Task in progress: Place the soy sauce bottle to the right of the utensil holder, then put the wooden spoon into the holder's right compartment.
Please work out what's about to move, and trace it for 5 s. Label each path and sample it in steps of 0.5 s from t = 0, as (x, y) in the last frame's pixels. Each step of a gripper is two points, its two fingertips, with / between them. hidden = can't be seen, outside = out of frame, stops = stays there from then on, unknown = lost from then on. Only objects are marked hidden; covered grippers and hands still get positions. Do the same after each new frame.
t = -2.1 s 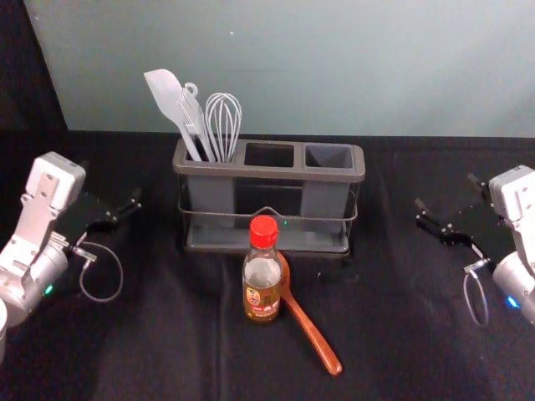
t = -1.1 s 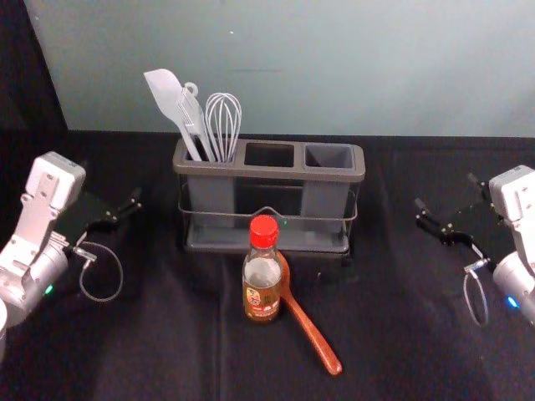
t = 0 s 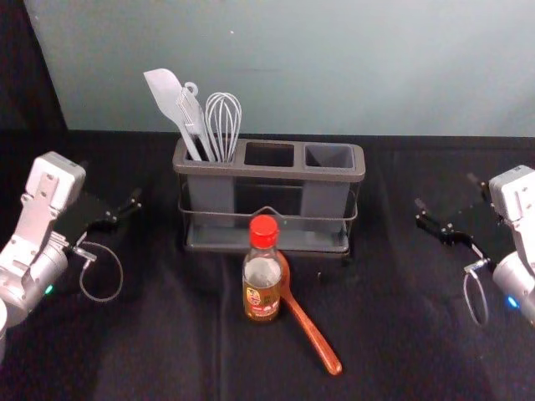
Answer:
robot's right gripper: (418, 205)/(466, 180) (422, 200)/(470, 174) (438, 216)/(489, 188) (425, 256)/(470, 221) (364, 283)/(397, 233) (323, 287)/(349, 234) (279, 283)/(303, 230) (259, 267)/(284, 215) (241, 255)/(269, 208) (231, 248)/(260, 203) (231, 246)/(260, 202)

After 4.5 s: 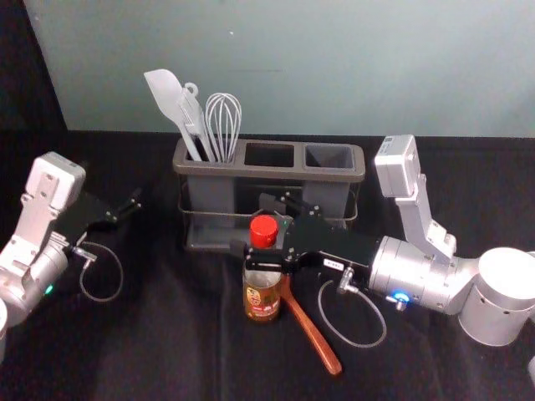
soy sauce bottle with red cap: (262, 272) (262, 272) (263, 271) (265, 266) (277, 257) (352, 257) (405, 245) (428, 228) (419, 213) (400, 207) (391, 200)
robot's right gripper: (231, 248)/(260, 203) (231, 246)/(260, 202) (235, 237)/(254, 209) (239, 230)/(251, 212) (252, 222)/(264, 202) (338, 223)/(352, 204) (404, 211)/(420, 194) (418, 186)/(434, 171) (404, 175)/(420, 161) (388, 169)/(403, 156) (380, 161)/(395, 149)

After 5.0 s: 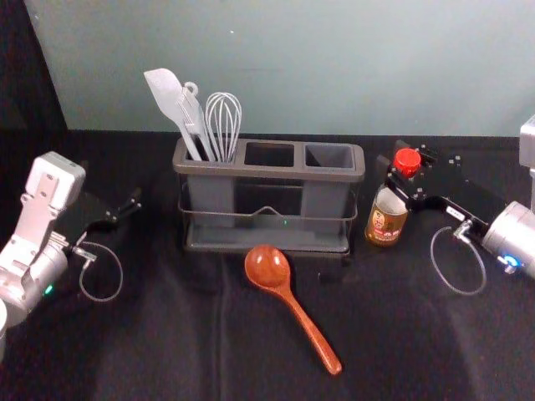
robot's right gripper: (380, 161)/(395, 149) (383, 164)/(397, 152) (385, 164)/(400, 153) (383, 165)/(401, 151) (374, 172)/(409, 144) (373, 174)/(411, 143) (384, 158)/(425, 124) (389, 160)/(434, 121) (338, 217)/(375, 160) (277, 278)/(305, 214) (250, 274)/(290, 233)

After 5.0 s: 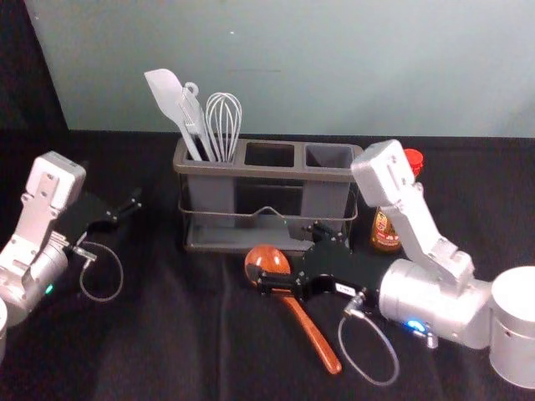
wooden spoon: (290, 302) (290, 302) (290, 302) (290, 302) (290, 302) (290, 302) (290, 302) (290, 302) (290, 301) (290, 301) (310, 234)
robot's right gripper: (250, 274)/(290, 233) (250, 291)/(292, 259) (248, 295)/(290, 266) (256, 292)/(298, 264) (255, 289)/(296, 261) (250, 289)/(290, 261) (247, 289)/(287, 259) (247, 288)/(286, 257) (250, 285)/(284, 259) (251, 285)/(284, 260) (241, 256)/(275, 224)

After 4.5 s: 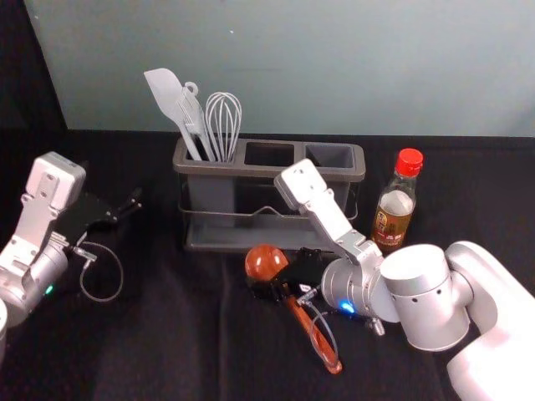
wooden spoon: (290, 301) (310, 234) (330, 168) (350, 101) (341, 58) (324, 57) (320, 66) (319, 65) (319, 65) (318, 64) (318, 78)
robot's right gripper: (251, 285)/(284, 260) (241, 256)/(275, 224) (267, 182)/(309, 140) (315, 69)/(364, 34) (304, 24)/outside (289, 28)/(335, 2) (286, 38)/(329, 14) (283, 50)/(325, 26) (287, 42)/(330, 18) (283, 38)/(326, 14) (282, 48)/(324, 24)

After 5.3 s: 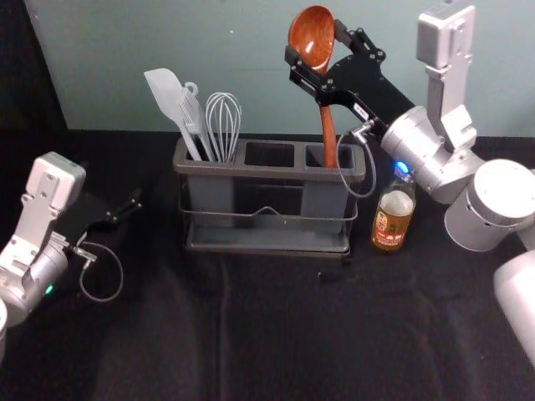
wooden spoon: (319, 85) (327, 104) (324, 135) (323, 154) (323, 161) (322, 163) (315, 157) stops
robot's right gripper: (289, 54)/(331, 30) (303, 75)/(345, 51) (305, 110)/(345, 88) (304, 129)/(343, 108) (305, 134)/(345, 112) (304, 135)/(345, 112) (302, 137)/(349, 111) (303, 125)/(353, 95) (323, 130)/(377, 98) (354, 167)/(411, 137) (385, 212)/(441, 190)

